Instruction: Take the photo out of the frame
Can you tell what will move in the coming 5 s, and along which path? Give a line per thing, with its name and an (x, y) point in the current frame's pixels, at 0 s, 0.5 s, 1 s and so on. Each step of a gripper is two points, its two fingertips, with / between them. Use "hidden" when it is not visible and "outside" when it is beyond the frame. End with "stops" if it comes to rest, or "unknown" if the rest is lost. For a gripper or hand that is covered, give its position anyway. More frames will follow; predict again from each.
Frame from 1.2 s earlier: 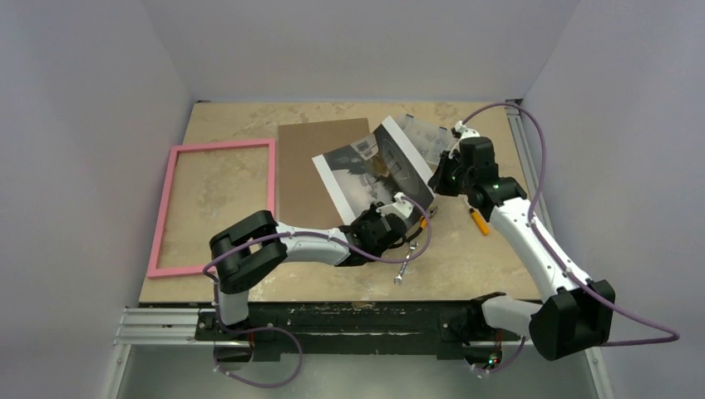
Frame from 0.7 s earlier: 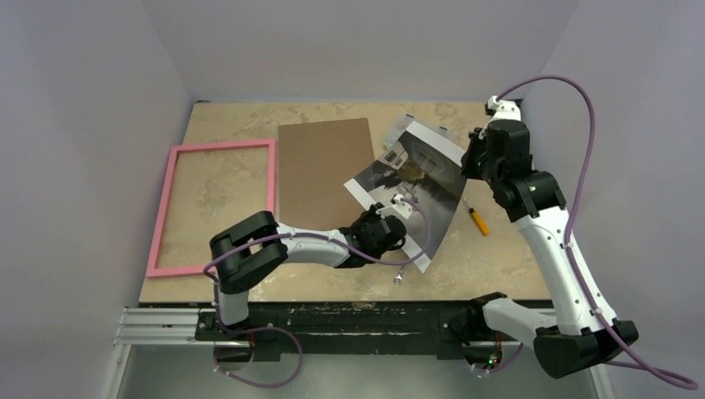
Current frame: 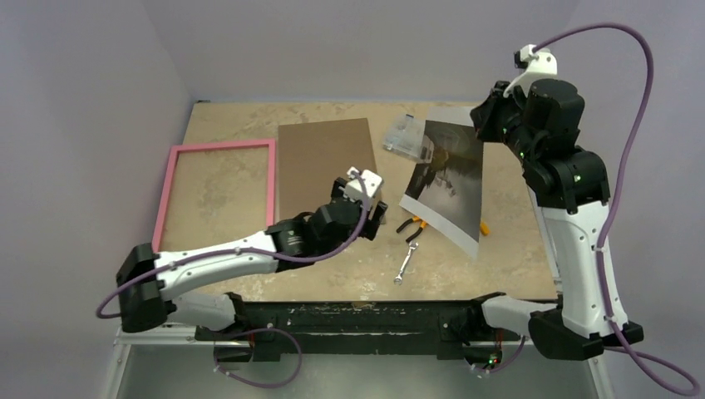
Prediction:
black-and-white photo with white borders: (447, 174) (410, 124) (364, 141) (352, 186) (335, 208) (331, 213) (325, 211) (325, 196) (325, 181) stops
robot's left gripper: (357, 197)/(381, 211) (307, 197)/(333, 209) (281, 213)/(306, 220) (288, 226)/(313, 232) (303, 231)/(329, 236) (304, 231)/(329, 235) (305, 230)/(331, 234) (302, 228)/(327, 232) stops
robot's right gripper: (473, 110)/(476, 110) (406, 56)/(408, 57) (399, 70)/(400, 71) (405, 161)/(407, 162) (396, 225)/(399, 226) (385, 242)/(391, 244) (374, 249)/(375, 249) (374, 221)/(375, 222) (373, 214)/(374, 214) (374, 205)/(375, 205) (373, 205)/(379, 207)

